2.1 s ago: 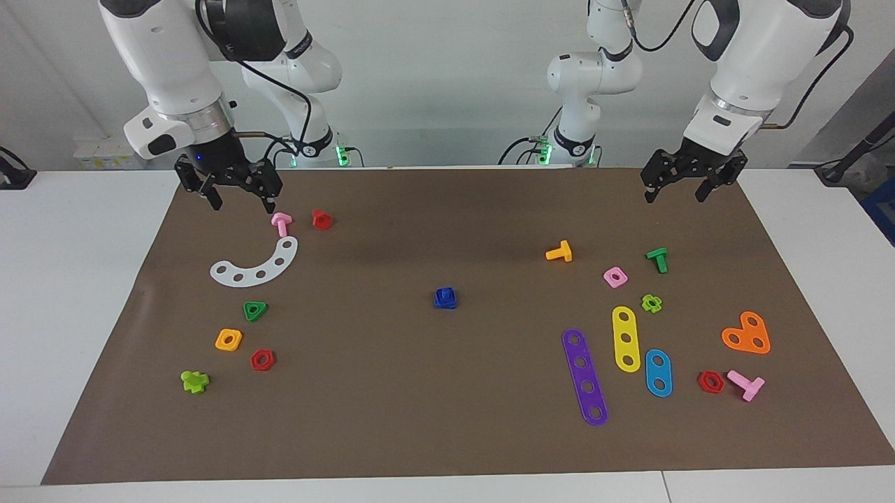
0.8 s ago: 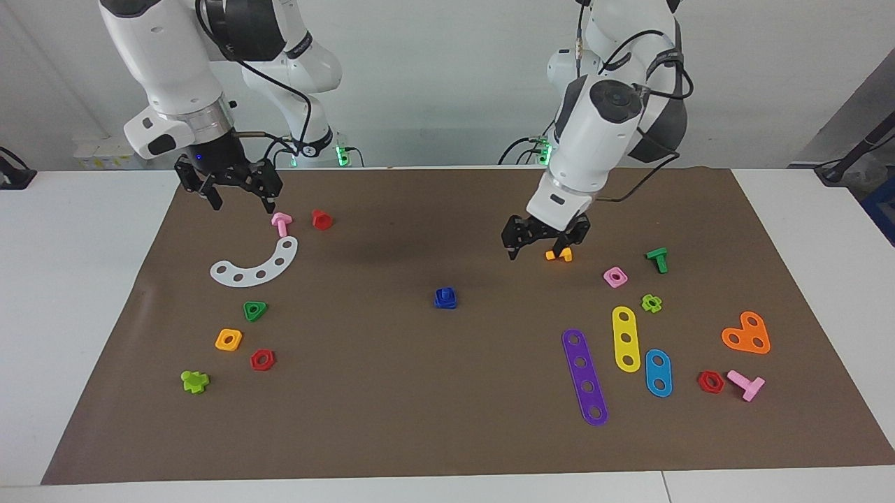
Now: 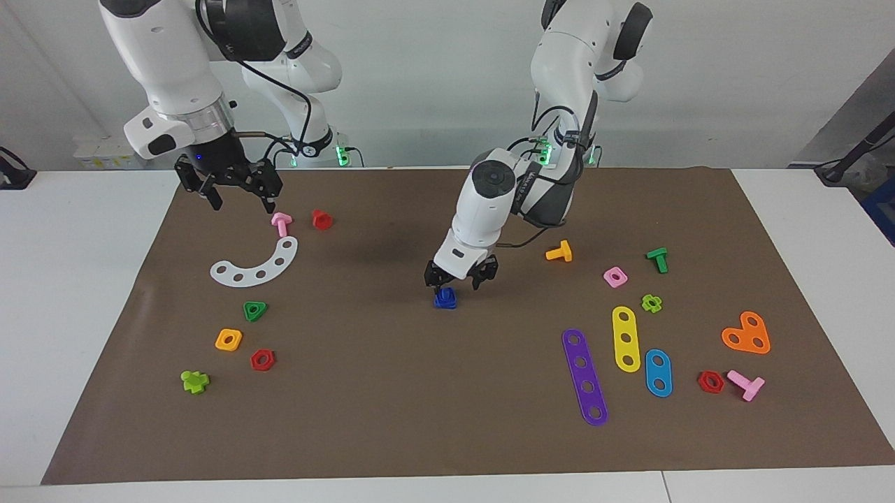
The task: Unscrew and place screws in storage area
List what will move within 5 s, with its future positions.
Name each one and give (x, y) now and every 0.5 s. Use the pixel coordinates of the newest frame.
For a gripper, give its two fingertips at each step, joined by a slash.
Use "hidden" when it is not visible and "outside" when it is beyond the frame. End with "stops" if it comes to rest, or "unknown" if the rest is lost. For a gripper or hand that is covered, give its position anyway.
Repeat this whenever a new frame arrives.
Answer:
blue square nut: (445, 296) (445, 296) (445, 296) (445, 296) (445, 297) (465, 303) (517, 309) (568, 308) (575, 305) stops
robot's left gripper: (437, 291)/(473, 287) (429, 292)/(461, 287) (433, 297)/(459, 293) (435, 298)/(457, 294) (435, 298)/(453, 295) (438, 297)/(457, 293) (503, 311)/(521, 305) (572, 305)/(591, 303) (564, 301)/(582, 303) (559, 294)/(595, 299) (616, 270)/(655, 274)
robot's right gripper: (220, 207)/(270, 210) (220, 207)/(270, 210) (220, 207)/(270, 210) (220, 207)/(270, 210) (220, 207)/(270, 210) (220, 207)/(270, 210) (220, 207)/(270, 210) (220, 207)/(270, 210) (227, 205)/(277, 208) (294, 228)/(341, 228) (385, 266)/(428, 267)

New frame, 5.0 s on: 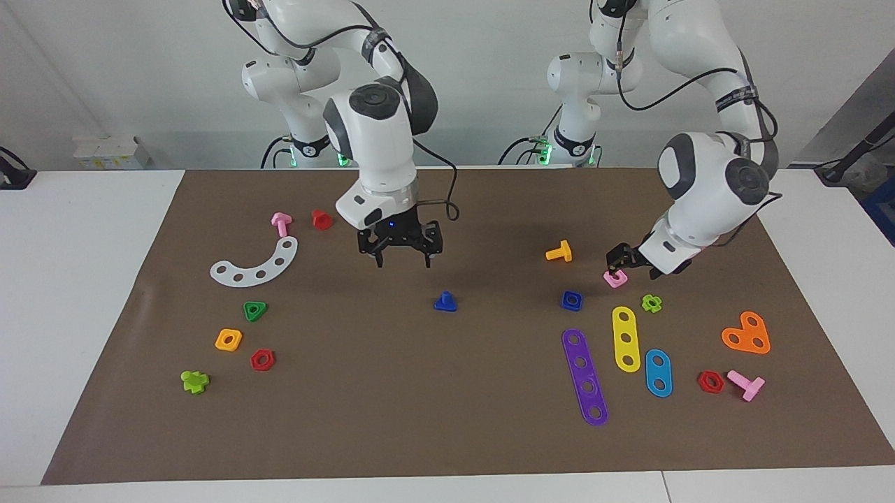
blue triangular-head screw: (445, 302) (445, 302) (445, 302) (445, 302) (435, 299) (413, 294) (330, 288) (292, 294) (285, 302) stops
robot's left gripper: (612, 272)/(651, 276) (652, 232)/(694, 235) (672, 208)/(719, 209) stops
robot's right gripper: (381, 264)/(425, 265) (414, 292)/(457, 291) (428, 301)/(466, 299) (432, 301)/(460, 299) (445, 299)/(454, 298) (411, 289)/(419, 290) (312, 281)/(320, 281) (290, 292)/(298, 292) (273, 297)/(292, 297) (231, 284)/(274, 285) (187, 219)/(237, 221)

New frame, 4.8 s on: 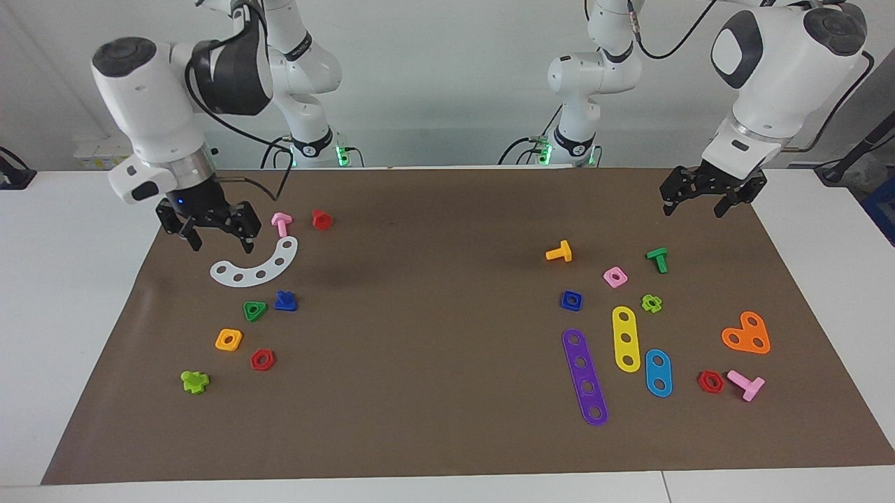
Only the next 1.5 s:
robot's right gripper: (199, 245)/(247, 247) (181, 201)/(233, 204) (188, 196)/(240, 198) (189, 195)/(241, 198)

